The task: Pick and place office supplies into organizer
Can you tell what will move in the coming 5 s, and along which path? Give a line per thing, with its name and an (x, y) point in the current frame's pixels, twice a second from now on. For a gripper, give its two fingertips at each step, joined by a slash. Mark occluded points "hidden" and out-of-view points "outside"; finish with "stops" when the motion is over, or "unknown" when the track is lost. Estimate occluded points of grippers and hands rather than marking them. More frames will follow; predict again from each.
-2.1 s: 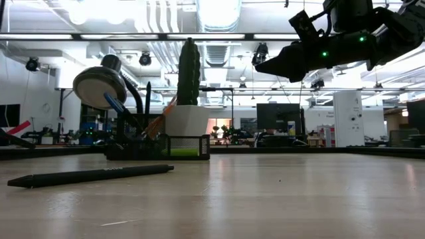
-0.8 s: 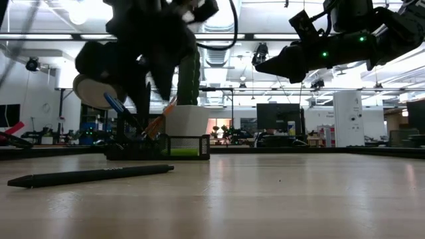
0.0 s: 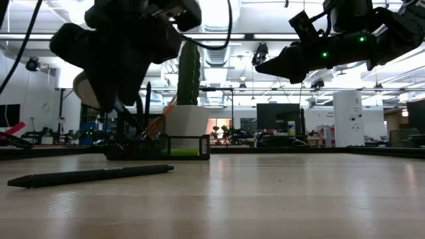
black click pen with white logo: (91, 176) (91, 176) (91, 176) (93, 177) (94, 177) (110, 155) (149, 108) (190, 57) (178, 42) (153, 40) (141, 60)
robot's left gripper: (114, 105)/(130, 99) (100, 123)/(115, 122) (104, 157)/(118, 158) (103, 170)/(117, 172) (102, 176)/(103, 177) (107, 163)/(108, 163) (167, 99)/(168, 99) (189, 58)/(189, 58) (177, 41)/(178, 41) (152, 37)/(152, 38) (139, 59)/(140, 60)

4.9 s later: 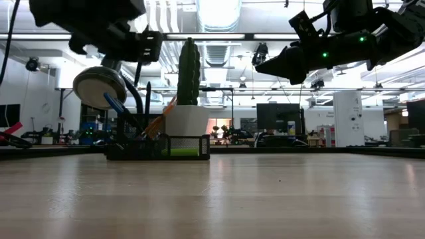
black click pen with white logo: (141, 57) (139, 73) (146, 92) (145, 99) (144, 107) (149, 117) stops
black pen: (147, 118) (147, 118) (147, 118) (146, 119) (146, 120) (142, 126) stops
robot's left gripper: (141, 56)/(141, 56) (137, 74)/(138, 74) (140, 90)/(141, 90) (140, 104)/(141, 104) (140, 109)/(141, 110) (136, 106)/(147, 108) (137, 85)/(148, 86) (201, 39)/(202, 38) (190, 40)/(190, 40) (134, 33)/(134, 33) (104, 48)/(104, 48)
robot's right gripper: (254, 70)/(254, 70) (254, 70)/(254, 70) (254, 70)/(254, 70) (254, 70)/(254, 70) (254, 70)/(254, 70) (254, 70)/(254, 70) (254, 70)/(254, 70) (254, 70)/(254, 70) (254, 74)/(255, 74) (256, 82)/(256, 81) (260, 86)/(260, 85)

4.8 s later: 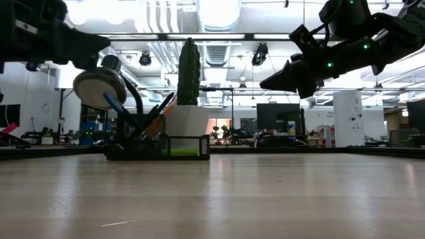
robot's left gripper: (109, 42)/(109, 42) (99, 49)/(99, 49) (97, 61)/(97, 61) (97, 62)/(97, 62) (97, 65)/(97, 65) (97, 66)/(97, 66) stops
robot's right gripper: (258, 87)/(259, 86) (271, 81)/(271, 81) (294, 77)/(293, 77) (320, 73)/(319, 73) (332, 66)/(330, 67) stops

